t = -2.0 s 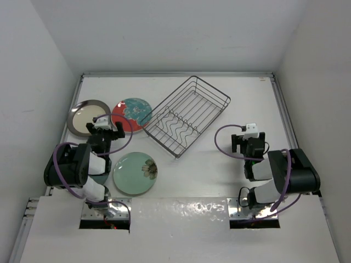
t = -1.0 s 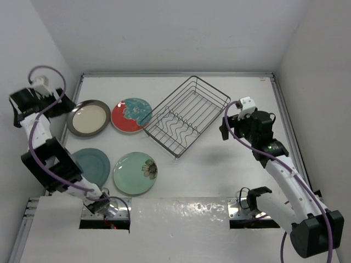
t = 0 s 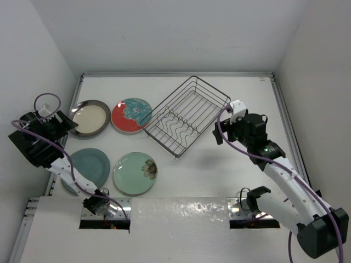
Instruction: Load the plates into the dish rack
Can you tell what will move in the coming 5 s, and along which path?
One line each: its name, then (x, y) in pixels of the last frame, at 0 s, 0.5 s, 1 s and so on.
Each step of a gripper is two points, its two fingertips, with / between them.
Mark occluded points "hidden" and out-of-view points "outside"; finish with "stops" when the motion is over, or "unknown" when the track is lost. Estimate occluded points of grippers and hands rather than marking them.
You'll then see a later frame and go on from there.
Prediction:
cream plate with dark metallic rim: (89, 118) (87, 118) (83, 111) (91, 101) (123, 80) (160, 99) (161, 100) (164, 103) (164, 104) (168, 102) (171, 103)
robot's left gripper: (68, 132)/(77, 124) (71, 126)/(73, 124) (68, 114)/(69, 113) (69, 100)/(70, 99) (111, 65)/(113, 66) (151, 84)/(152, 85) (153, 86)/(154, 87) (157, 88)/(158, 89) (158, 90)/(159, 91) (166, 87)/(167, 88) (170, 88)/(171, 89)

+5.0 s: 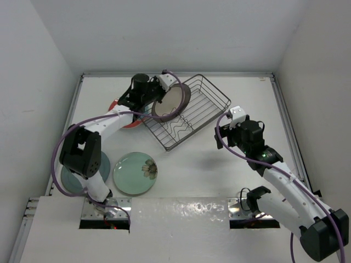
red plate with teal flower: (128, 111) (128, 111) (128, 111) (128, 111) (128, 111) (128, 111) (128, 110) (116, 104) (114, 91) (124, 72) (161, 91)
robot's left gripper: (170, 88)/(171, 89) (166, 94)/(172, 102) (157, 78)/(172, 90) (98, 80)/(114, 79) (104, 108)/(116, 105) (111, 112)/(117, 110) (113, 112)/(114, 112) (96, 93)/(97, 93) (100, 81)/(101, 82) (104, 51)/(106, 52) (157, 71)/(158, 72)

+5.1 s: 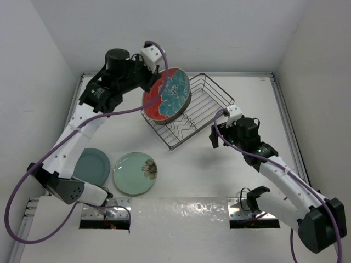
red plate with teal flower: (166, 94) (171, 102) (174, 104) (177, 104) (179, 102) (177, 98) (176, 100) (176, 102) (175, 104) (175, 110) (174, 109)
robot's left gripper: (160, 73)/(162, 74) (171, 82)/(172, 84) (176, 85)/(177, 86) (179, 86)/(180, 87) (180, 82)/(181, 83) (179, 79)/(180, 81) (179, 82)/(180, 83) (180, 86)/(180, 87) (179, 87)/(180, 89) (178, 96)/(179, 97) (177, 85)/(181, 93)

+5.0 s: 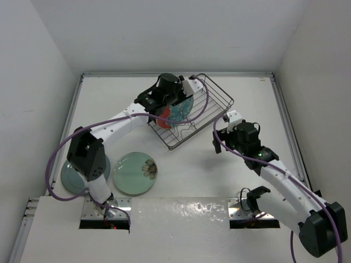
plain dark teal plate: (86, 171) (86, 171) (86, 171) (86, 171) (86, 171) (88, 169) (93, 164) (90, 158) (84, 143) (98, 137) (104, 118)
robot's left gripper: (177, 86)/(181, 93) (168, 59)/(183, 76) (40, 105)/(65, 105) (55, 171)/(71, 164) (58, 176)/(73, 170) (64, 176)/(68, 173) (72, 170)/(73, 169) (68, 150)/(70, 150) (76, 130)/(77, 131) (90, 122)/(91, 123) (96, 101)/(97, 101)
robot's right gripper: (213, 142)/(231, 134) (213, 142)/(231, 135) (208, 143)/(225, 135) (204, 147)/(220, 139) (204, 145)/(220, 137) (204, 145)/(220, 136) (203, 145)/(218, 136) (178, 133)/(188, 118) (164, 136)/(170, 122) (153, 133)/(158, 119) (155, 131)/(160, 114)

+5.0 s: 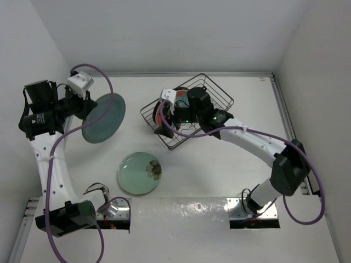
plain dark teal plate: (104, 118) (110, 110) (131, 112) (162, 110) (170, 104) (176, 104) (180, 106) (180, 105) (178, 110) (178, 114) (176, 112)
robot's left gripper: (96, 102)/(97, 103) (99, 93)/(100, 94) (128, 92)/(129, 93) (162, 90)/(163, 91) (174, 85)/(175, 87) (181, 88)/(182, 89) (184, 89)/(185, 90) (185, 91)/(185, 93) (185, 95)/(185, 96) (185, 99)/(185, 100) (180, 86)/(189, 99)
robot's right gripper: (154, 131)/(159, 114) (166, 134)/(172, 117) (183, 127)/(195, 114) (202, 130)/(215, 119) (208, 131)/(223, 121) (208, 133)/(222, 123) (207, 134)/(221, 124) (207, 135)/(221, 125) (206, 136)/(220, 125) (205, 137)/(219, 126) (204, 139)/(217, 127)

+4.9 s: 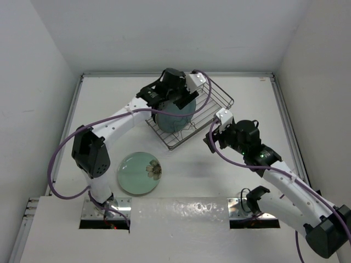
light green plate with flower: (139, 173) (139, 173) (139, 173) (139, 173) (139, 174) (136, 175) (135, 176) (143, 174) (151, 170) (157, 164) (161, 159)
robot's left gripper: (181, 88)/(188, 99) (116, 61)/(136, 72) (89, 123)/(106, 127) (91, 128)/(109, 133) (92, 127)/(110, 132) (93, 125)/(110, 131) (95, 125)/(112, 131) (95, 122)/(112, 129) (94, 120)/(111, 127) stops
robot's right gripper: (204, 139)/(217, 126) (200, 140)/(212, 131) (166, 160)/(176, 152) (154, 170)/(163, 164) (156, 172)/(165, 168) (155, 169)/(156, 169) (149, 162)/(149, 161) (148, 156)/(148, 155) (150, 154)/(150, 153) (157, 151)/(157, 150) (161, 140)/(161, 138)

